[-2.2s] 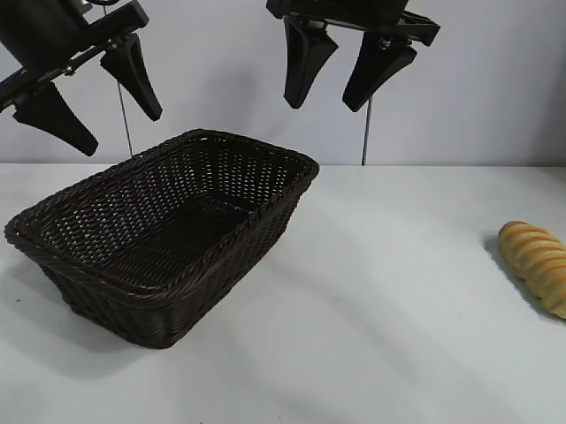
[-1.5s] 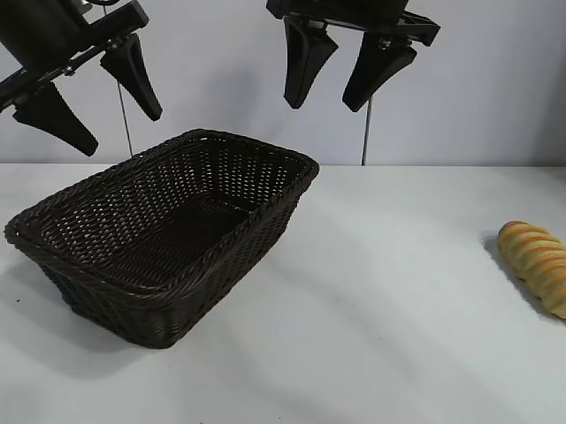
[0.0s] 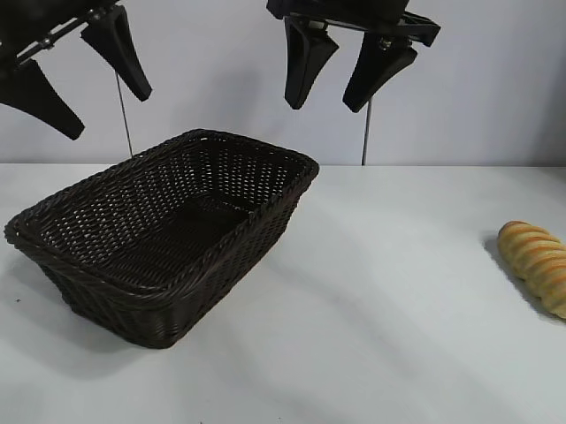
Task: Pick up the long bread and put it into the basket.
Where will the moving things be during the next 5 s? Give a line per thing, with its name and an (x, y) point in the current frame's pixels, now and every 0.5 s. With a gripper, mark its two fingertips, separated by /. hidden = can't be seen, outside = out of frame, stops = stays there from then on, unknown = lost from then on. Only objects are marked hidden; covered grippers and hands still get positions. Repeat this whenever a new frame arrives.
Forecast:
dark wicker basket: (163, 235) (163, 235) (163, 235) (163, 235) (163, 235) (163, 235) (172, 238) (189, 215) (196, 205) (197, 214) (211, 230)
left gripper: (77, 137)/(146, 98) (50, 194)/(121, 142) (23, 251)/(96, 186) (16, 289)/(82, 220) (35, 300)/(83, 240) (54, 312)/(83, 261) (72, 304)/(82, 269) (76, 272)/(85, 250) (75, 236)/(87, 225) (75, 212)/(88, 205) (97, 223)/(110, 218)

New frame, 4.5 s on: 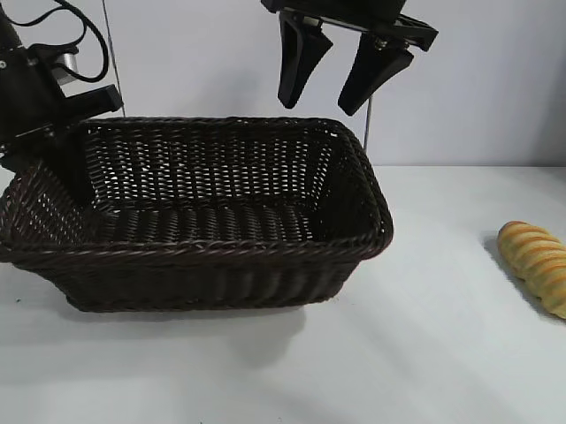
dark wicker basket: (196, 213) (210, 229) (224, 245) (229, 252) stops
left gripper: (74, 212)/(88, 205) (96, 223)/(109, 217) (118, 234)/(131, 229) (100, 231)/(147, 225) (78, 184)/(142, 167) (101, 145)/(156, 110) (108, 157)/(164, 119) (108, 162)/(164, 123) stops
right gripper: (287, 107)/(348, 114) (287, 107)/(348, 114) (286, 106)/(347, 113) (285, 105)/(346, 113) (285, 105)/(345, 113) (285, 104)/(345, 112) (285, 104)/(345, 112) (334, 105)/(394, 110) (405, 105)/(465, 106) (474, 109)/(535, 108) (513, 155)/(564, 153)

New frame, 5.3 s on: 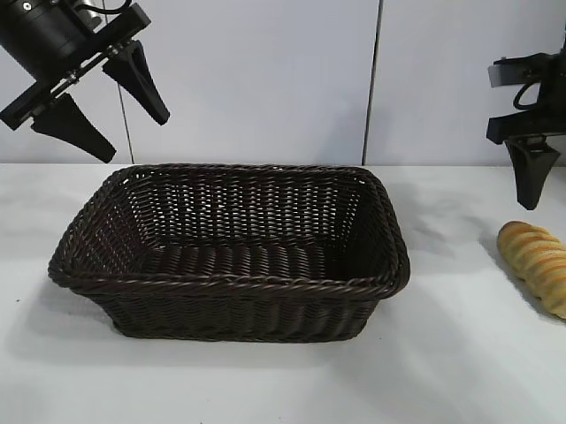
long ridged bread: (541, 269) (541, 269) (541, 269) (541, 269) (542, 248) (542, 211) (543, 175) (522, 145) (472, 126) (368, 137) (282, 171)
right gripper: (529, 208)/(564, 206) (528, 211)/(564, 208) (524, 208)/(564, 207) (518, 244)/(564, 240) (518, 241)/(564, 236) (521, 207)/(560, 200) (525, 173)/(556, 165) (505, 143)/(532, 135) (452, 123)/(481, 115) (349, 136)/(378, 128) (264, 169)/(293, 162)

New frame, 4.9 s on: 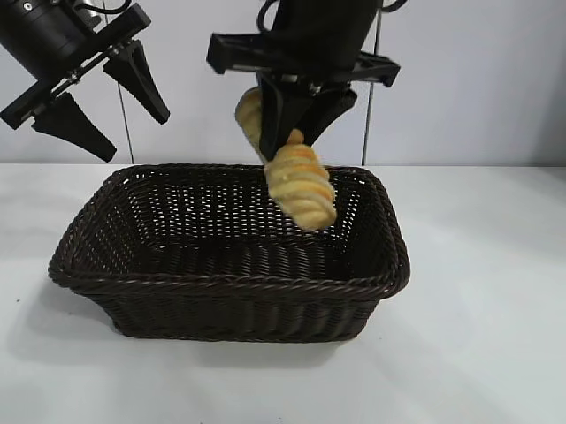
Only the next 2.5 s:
long ridged bread: (287, 160) (261, 229) (261, 244) (261, 254) stops
right gripper: (268, 158)/(297, 150) (245, 223)/(272, 216) (248, 167)/(302, 163) (276, 117)/(349, 121) (349, 92)/(415, 108) (353, 89)/(419, 110)

